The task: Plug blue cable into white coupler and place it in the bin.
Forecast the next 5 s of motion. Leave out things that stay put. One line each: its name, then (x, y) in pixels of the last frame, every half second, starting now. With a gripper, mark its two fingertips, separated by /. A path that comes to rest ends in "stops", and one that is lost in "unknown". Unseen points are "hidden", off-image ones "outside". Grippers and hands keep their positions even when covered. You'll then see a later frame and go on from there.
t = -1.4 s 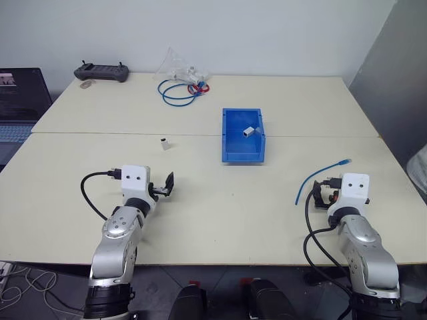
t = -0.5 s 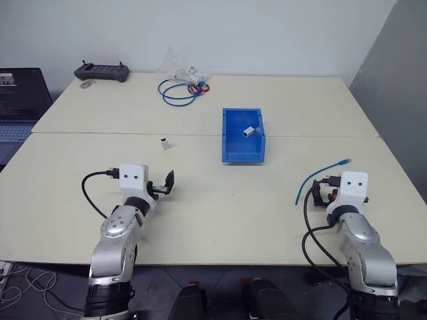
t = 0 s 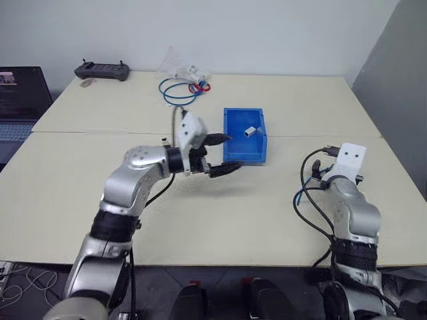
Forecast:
short blue cable: (319, 173) hidden hidden (311, 177) (267, 193) (240, 206) (240, 206) (238, 205) (236, 205) (242, 196) (275, 161)
white coupler: (166, 143) hidden hidden (156, 145) (162, 145) (169, 143) (164, 144) (159, 146) (156, 147) (157, 146) (162, 144)
blue plastic bin: (245, 135) (243, 135) (241, 135) (238, 135) (241, 135) (247, 137) (244, 136) (239, 137) (236, 137) (237, 136) (242, 135)
left gripper: (232, 137)/(244, 164) (240, 141)/(249, 168) (248, 145)/(255, 172) (219, 166)/(229, 191) (177, 201)/(197, 218) (164, 210)/(190, 225) (198, 194)/(203, 219) (201, 196)/(195, 222) (195, 201)/(191, 216) (200, 200)/(199, 206) (234, 182)/(234, 185)
right gripper: (318, 161)/(347, 168) (315, 164)/(334, 169) (313, 167)/(321, 169) (304, 170)/(305, 172) (255, 190)/(255, 192) (231, 196)/(230, 210) (263, 192)/(258, 214) (285, 190)/(274, 210) (289, 189)/(277, 209) (280, 191)/(270, 209) (258, 198)/(252, 211)

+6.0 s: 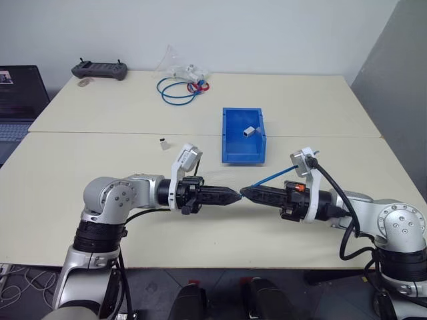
short blue cable: (280, 173) (286, 167) (292, 160) (299, 152) (303, 151) (304, 149) (300, 138) (292, 150) (284, 162) (278, 164) (270, 161)
white coupler: (164, 144) (166, 143) (168, 143) (171, 142) hidden hidden (212, 167) (229, 187) (246, 207) stops
left gripper: (241, 195)/(241, 198) (215, 180)/(223, 181) (183, 162)/(201, 160) (151, 143)/(179, 139) (157, 142)/(177, 139) (173, 145)/(181, 145) (214, 164)/(217, 171) (231, 183)/(234, 192) (248, 201)/(250, 213) stops
right gripper: (241, 190)/(240, 193) (245, 183)/(245, 186) (251, 175)/(250, 177) (256, 166)/(256, 168) (258, 165)/(258, 167) (259, 163)/(258, 165) (254, 158)/(254, 161) (250, 177)/(251, 181) (246, 196)/(248, 202) (245, 199)/(244, 205) (244, 199)/(243, 205)

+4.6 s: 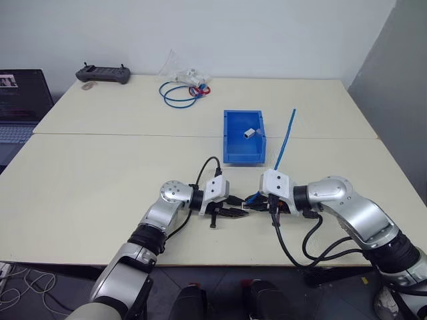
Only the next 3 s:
short blue cable: (276, 164) (269, 161) (266, 163) (263, 166) (268, 165) (290, 122) (294, 126)
white coupler: (245, 207) (244, 209) (243, 210) (242, 211) (242, 211) (243, 147) (246, 135)
left gripper: (246, 202)/(249, 213) (245, 203)/(248, 214) (244, 204)/(247, 215) (243, 204)/(247, 217) (237, 203)/(240, 225) (210, 148)/(228, 169) (207, 136)/(230, 154)
right gripper: (245, 199)/(244, 206) (244, 199)/(243, 205) (243, 201)/(241, 207) (241, 202)/(240, 209) (240, 201)/(240, 207) (247, 138)/(247, 141) (251, 126)/(252, 131)

